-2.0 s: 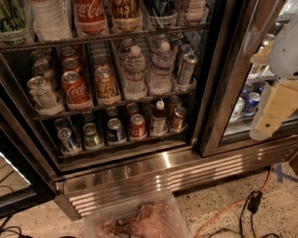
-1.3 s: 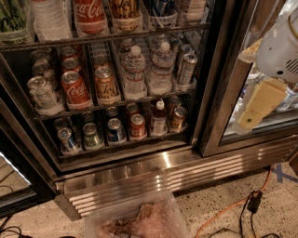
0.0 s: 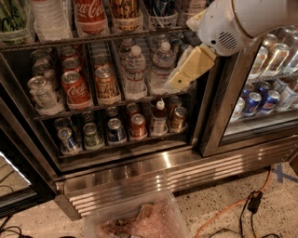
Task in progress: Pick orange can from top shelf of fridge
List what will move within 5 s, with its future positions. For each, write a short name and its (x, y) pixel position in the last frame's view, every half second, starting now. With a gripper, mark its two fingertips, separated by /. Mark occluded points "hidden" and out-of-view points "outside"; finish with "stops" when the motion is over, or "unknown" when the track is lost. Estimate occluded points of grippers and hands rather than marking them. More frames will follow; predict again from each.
robot gripper with yellow fingers: (169, 89)/(188, 23) (156, 84)/(179, 20) (142, 79)/(169, 16) (123, 72)/(154, 12) (114, 67)/(146, 9) (110, 64)/(146, 11) (102, 55)/(142, 8) (96, 47)/(139, 4) (93, 45)/(137, 3) (93, 41)/(137, 3) (95, 36)/(138, 3)

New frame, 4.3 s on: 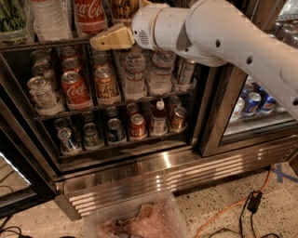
robot gripper with yellow fingers: (92, 43)/(137, 3) (94, 38)/(138, 3) (95, 31)/(139, 3) (94, 30)/(137, 3) (97, 25)/(136, 3) (99, 22)/(137, 2) (106, 13)/(141, 1) (100, 11)/(139, 1) (100, 8)/(137, 0) (103, 4)/(135, 0) (104, 3)/(132, 0)

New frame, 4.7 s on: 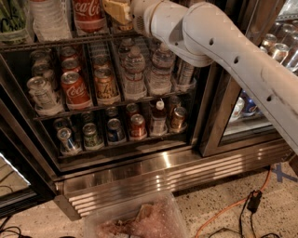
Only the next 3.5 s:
orange LaCroix can: (122, 10) (121, 9) (119, 7) (117, 4) (115, 0) (109, 5) (110, 17) (109, 25)
robot gripper with yellow fingers: (104, 3)/(134, 0) (103, 3)/(131, 0) outside outside outside outside (83, 13)/(112, 1) (86, 27)/(114, 7)

